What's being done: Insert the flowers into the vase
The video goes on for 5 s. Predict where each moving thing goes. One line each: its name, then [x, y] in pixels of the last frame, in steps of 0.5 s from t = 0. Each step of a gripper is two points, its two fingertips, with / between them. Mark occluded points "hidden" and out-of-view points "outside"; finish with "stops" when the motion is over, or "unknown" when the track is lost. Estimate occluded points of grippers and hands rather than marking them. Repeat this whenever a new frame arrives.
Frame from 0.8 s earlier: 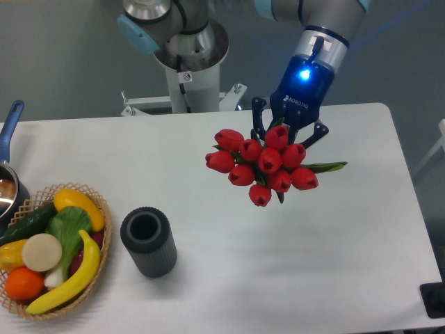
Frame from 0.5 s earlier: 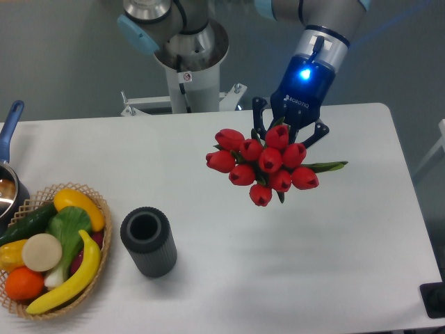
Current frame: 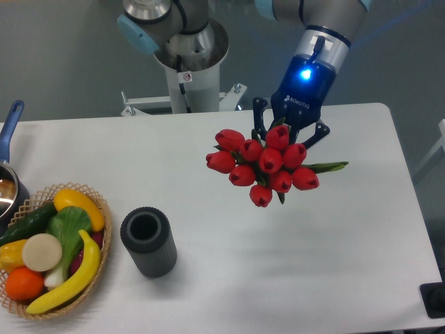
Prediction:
red tulip bouquet: [267, 165] [224, 156] [180, 147] [137, 138] [113, 147] [103, 161] [93, 175] [96, 184] [100, 194] [104, 202] [116, 212]
gripper: [277, 171]/[260, 163] [267, 170]/[251, 162] [222, 162]/[206, 152] [164, 166]/[151, 154] [149, 175]/[136, 161] [129, 202]/[118, 187] [120, 208]/[111, 192] [116, 214]/[107, 198] [119, 220]/[110, 204] [120, 220]/[112, 205] [129, 227]/[120, 212]

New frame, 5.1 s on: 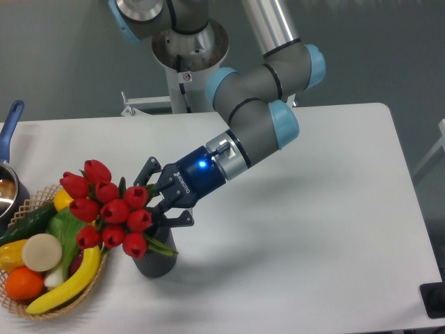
red tulip bouquet: [117, 213] [126, 220] [130, 219] [136, 220] [139, 219] [138, 220] [136, 221] [141, 223] stops
gripper: [129, 228]/[121, 213] [135, 233]/[127, 217] [138, 233]/[130, 218] [143, 232]/[135, 218] [145, 235]/[136, 220] [145, 235]/[135, 218] [150, 239]/[134, 211] [157, 241]/[136, 205] [179, 235]/[154, 200] [237, 199]/[205, 174] [299, 144]/[261, 130]

